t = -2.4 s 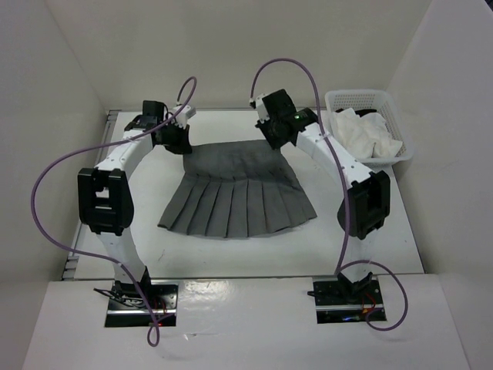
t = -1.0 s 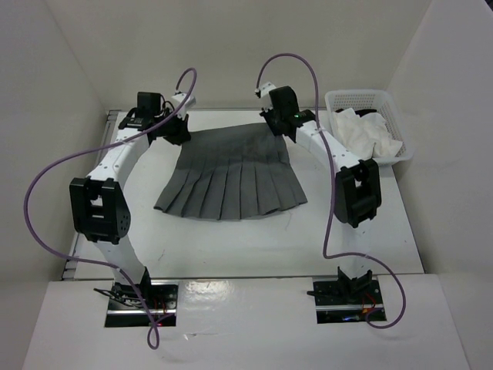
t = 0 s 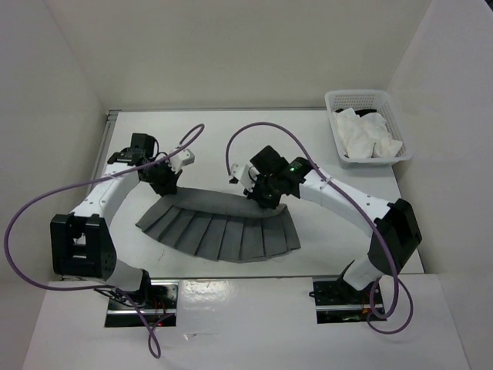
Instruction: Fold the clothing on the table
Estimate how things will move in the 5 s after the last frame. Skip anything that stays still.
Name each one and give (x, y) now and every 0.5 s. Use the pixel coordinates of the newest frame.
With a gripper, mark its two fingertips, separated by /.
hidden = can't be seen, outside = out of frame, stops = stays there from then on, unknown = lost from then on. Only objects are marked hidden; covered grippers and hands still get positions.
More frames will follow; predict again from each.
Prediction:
grey pleated skirt: (222, 225) (212, 239) (213, 246) (213, 246) (213, 246) (213, 239) (205, 223) (213, 208) (217, 204) (218, 202) (219, 200)
robot's left gripper: (175, 191)/(175, 191) (170, 201)/(170, 203) (161, 205)/(166, 217) (162, 211)/(170, 223) (154, 208)/(169, 220) (153, 206)/(169, 217) (151, 202)/(168, 213) (148, 200)/(166, 210) (157, 193)/(174, 203) (166, 197)/(184, 207) (168, 194)/(187, 205)
robot's right gripper: (263, 206)/(263, 204) (252, 237)/(252, 236) (255, 271)/(251, 250) (254, 262)/(253, 240) (254, 269)/(254, 248) (247, 260)/(253, 239) (249, 223)/(260, 201) (257, 188)/(273, 171) (260, 184)/(277, 168) stops

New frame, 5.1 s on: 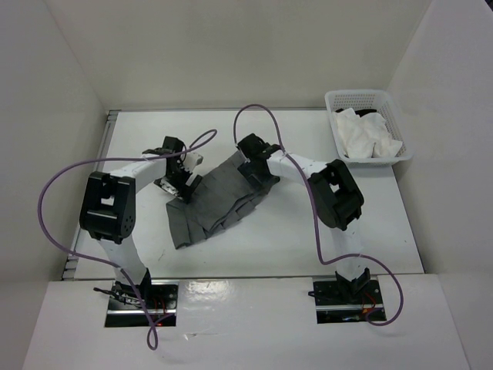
grey pleated skirt: (219, 200) (221, 189) stops
robot's left gripper: (168, 190)/(187, 201) (171, 168)/(190, 179) (167, 158)/(187, 168) (158, 177)/(174, 180) (167, 177)/(180, 180) (165, 172)/(179, 175) (165, 171)/(178, 174) (170, 168)/(184, 172) (174, 170)/(185, 175) (181, 177)/(187, 180) (186, 186)/(186, 186)
robot's right gripper: (262, 183)/(279, 168) (265, 183)/(283, 168) (265, 183)/(283, 168) (267, 182)/(285, 166) (266, 183)/(285, 167) (256, 185)/(274, 170) (239, 178)/(258, 166) stops

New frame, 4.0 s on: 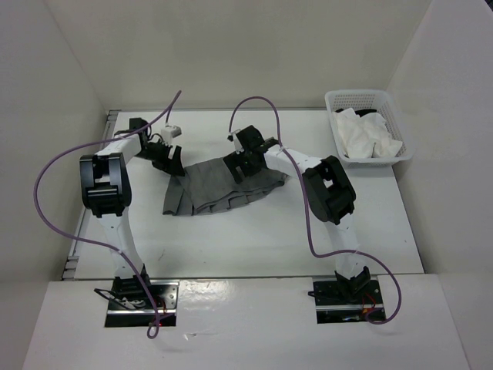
robot's left gripper: (174, 169)/(185, 175) (180, 176)/(187, 180) (186, 186)/(186, 186) (185, 188)/(185, 188) stops
robot's right gripper: (237, 180)/(255, 169) (237, 180)/(255, 169) (237, 180)/(255, 169) (264, 152)/(282, 146) (276, 162)/(289, 158) (285, 158)/(299, 155) (277, 161)/(289, 157) (275, 165)/(279, 163) (277, 166)/(277, 166) (258, 150)/(258, 150) (211, 160)/(211, 160)

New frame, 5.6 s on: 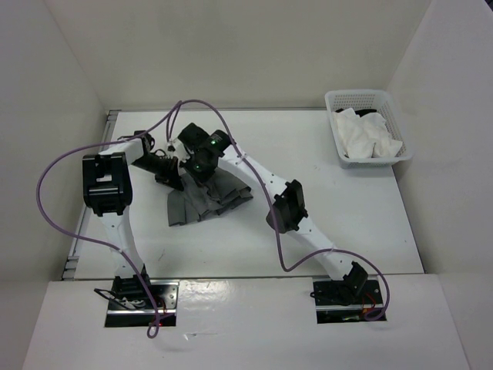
robot's left gripper: (183, 189)/(183, 189) (183, 190)/(183, 190) (184, 189)/(184, 189) (163, 185)/(169, 186) (144, 160)/(157, 167) (167, 183)/(172, 182) (164, 183)/(169, 182) (111, 161)/(138, 166) (114, 188)/(140, 187) stops
robot's right gripper: (199, 186)/(199, 186) (190, 182)/(190, 182) (170, 194)/(183, 179) (175, 192)/(189, 174) (231, 157)/(248, 142) (254, 186)/(272, 171) (257, 182)/(275, 168) (320, 160)/(346, 155) (335, 175)/(363, 173) stops

